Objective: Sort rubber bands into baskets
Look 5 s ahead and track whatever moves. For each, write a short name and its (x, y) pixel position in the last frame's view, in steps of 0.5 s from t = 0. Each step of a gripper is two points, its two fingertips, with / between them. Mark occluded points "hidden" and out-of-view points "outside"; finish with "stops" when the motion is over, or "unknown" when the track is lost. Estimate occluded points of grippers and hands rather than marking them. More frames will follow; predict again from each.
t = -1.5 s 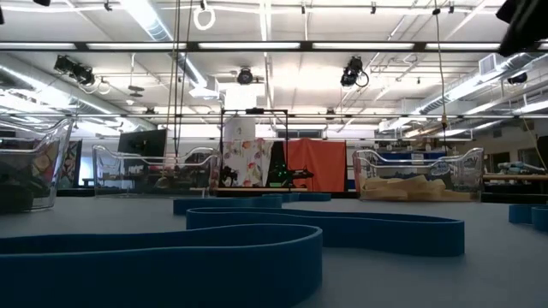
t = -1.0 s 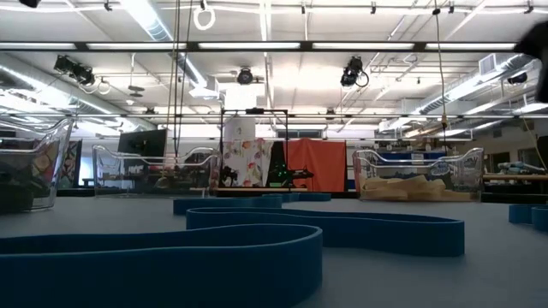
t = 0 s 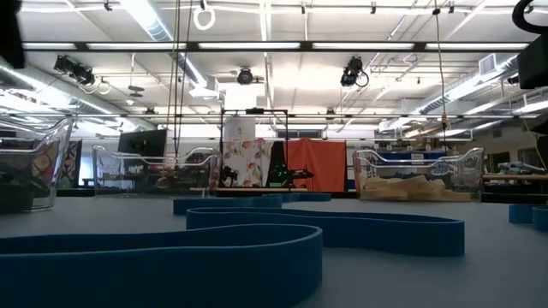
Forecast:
dark green rubber band: hidden hidden (370, 44) (305, 62) (295, 75) (294, 68) (288, 61) (193, 19) hidden (9, 171) (19, 183)
robot's left gripper: (16, 68)/(17, 62) (155, 42)/(156, 26) (245, 43)/(253, 33) (279, 66)/(291, 55) (280, 71)/(293, 58) (285, 76)/(293, 67) (290, 57)/(291, 57) (206, 15)/(207, 14) (9, 44)/(8, 43) outside outside
robot's right gripper: outside (499, 146)/(498, 146) (362, 49)/(362, 49) (300, 62)/(300, 63) (292, 74)/(292, 75) (291, 65)/(291, 66) (290, 62)/(292, 65) (346, 57)/(343, 70) (512, 152)/(504, 165) outside outside

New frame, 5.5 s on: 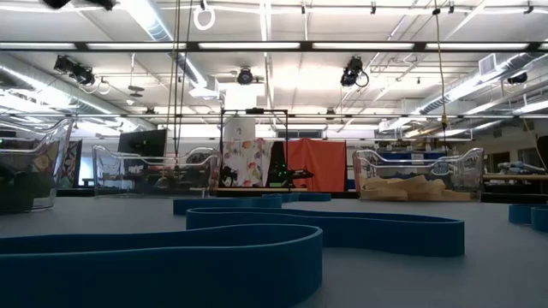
dark green rubber band: hidden hidden hidden (478, 140) (416, 102) (378, 79) (361, 75) (310, 62) hidden hidden hidden
robot's left gripper: (112, 6)/outside (191, 6)/outside (233, 63)/(238, 53) (321, 75)/(339, 62) (340, 75)/(361, 61) (354, 62)/(363, 55) (358, 55)/(359, 54) (276, 44)/(277, 44) (81, 57)/(81, 56) outside outside
robot's right gripper: outside outside outside (488, 157)/(486, 157) (369, 77)/(369, 78) (353, 76)/(352, 77) (356, 75)/(351, 83) (379, 105)/(374, 114) (398, 159)/(393, 156) (434, 181)/(420, 181) (463, 202)/(448, 202)

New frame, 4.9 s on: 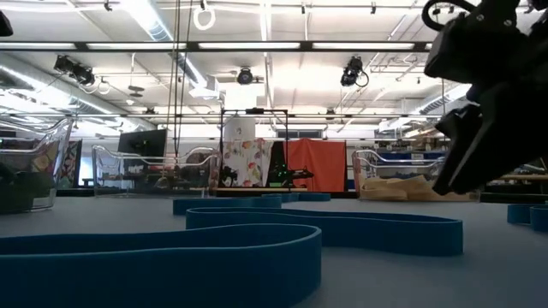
tan rubber band: hidden hidden hidden hidden hidden hidden (542, 99) (441, 91) (427, 106) (413, 133) (407, 163)
robot's left gripper: outside outside (113, 32)/(114, 15) (194, 27)/(200, 11) (206, 40)/(215, 26) (208, 41)/(217, 26) (204, 76)/(212, 65) (204, 115)/(211, 106) (207, 139)/(216, 129) (216, 133)/(228, 126) (224, 132)/(236, 131)
robot's right gripper: (455, 193)/(438, 194) (527, 210)/(504, 212) outside outside outside outside outside (440, 89)/(441, 88) (426, 95)/(426, 95) (403, 116)/(403, 115) (397, 141)/(402, 139)

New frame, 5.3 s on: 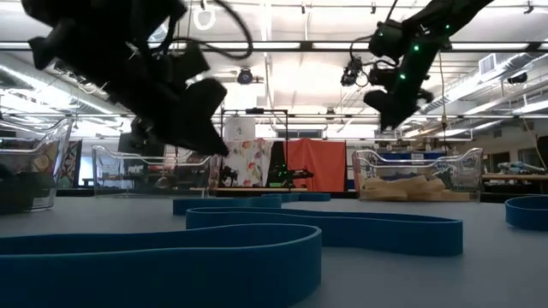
blue rubber band: (311, 197) (311, 197) (311, 197) (301, 183) (292, 168) (278, 154) (262, 140) (242, 129) (205, 129) (172, 143) (155, 165)
robot's left gripper: (216, 153)/(228, 153) (239, 151)/(248, 152) (253, 147)/(261, 146) (258, 138)/(266, 137) (263, 128)/(271, 128) (266, 127)/(273, 128) (272, 126)/(273, 126) (236, 100)/(237, 100) (195, 102)/(196, 102) (168, 120)/(169, 121) (157, 137)/(159, 138)
robot's right gripper: (380, 133)/(391, 130) (322, 148)/(325, 149) (311, 190)/(311, 187) (319, 200)/(319, 200) (294, 158)/(294, 158) (275, 129)/(275, 129) (275, 128)/(275, 128) (278, 131)/(280, 130) (276, 149)/(277, 149) (270, 188)/(272, 186) (268, 188)/(271, 184)

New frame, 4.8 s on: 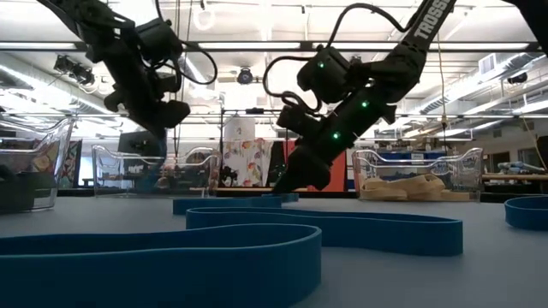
blue rubber band: (154, 163) (158, 169) (164, 179) (170, 189) (173, 192) stops
blue rubber band: (280, 198) (280, 198) (281, 195) (283, 192) (282, 167) (280, 127) (270, 101) (269, 106) (250, 116) (221, 128) (190, 125)
robot's left gripper: (162, 136)/(163, 136) (159, 142)/(163, 143) (163, 137)/(175, 139) (198, 131)/(205, 131) (240, 122)/(242, 122) (265, 92)/(261, 90) (275, 82)/(272, 79) (281, 81)/(281, 80) (263, 97)/(263, 97) (227, 122)/(228, 123) (196, 117)/(197, 117)
robot's right gripper: (272, 193)/(275, 189) (272, 192)/(274, 188) (273, 197)/(274, 193) (271, 203)/(272, 202) (262, 147)/(262, 147) (263, 81)/(263, 81) (259, 53)/(259, 53) (257, 48)/(257, 49) (285, 100)/(290, 99) (266, 150)/(271, 152) (240, 180)/(243, 183)

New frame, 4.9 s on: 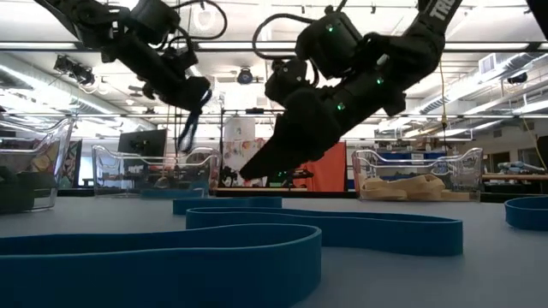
blue rubber band: (193, 122) (181, 137) (169, 181) (166, 190) stops
blue rubber band: (227, 205) (227, 205) (227, 205) (230, 205) (245, 185) (272, 158) (306, 144) (306, 144) (295, 132) (265, 131) (235, 131)
robot's left gripper: (201, 111)/(202, 112) (186, 128)/(188, 128) (175, 133)/(188, 136) (200, 125)/(210, 123) (235, 103)/(239, 99) (262, 100)/(264, 95) (285, 102)/(285, 96) (301, 110)/(304, 105) (304, 103)/(304, 103) (295, 107)/(295, 107) (265, 110)/(265, 109)
robot's right gripper: (240, 174)/(243, 177) (243, 181)/(245, 185) (252, 193)/(253, 195) (265, 209)/(264, 205) (263, 175)/(263, 175) (285, 122)/(285, 122) (298, 114)/(298, 114) (301, 111)/(301, 110) (304, 109)/(304, 109) (309, 126)/(316, 120) (303, 137)/(314, 136)

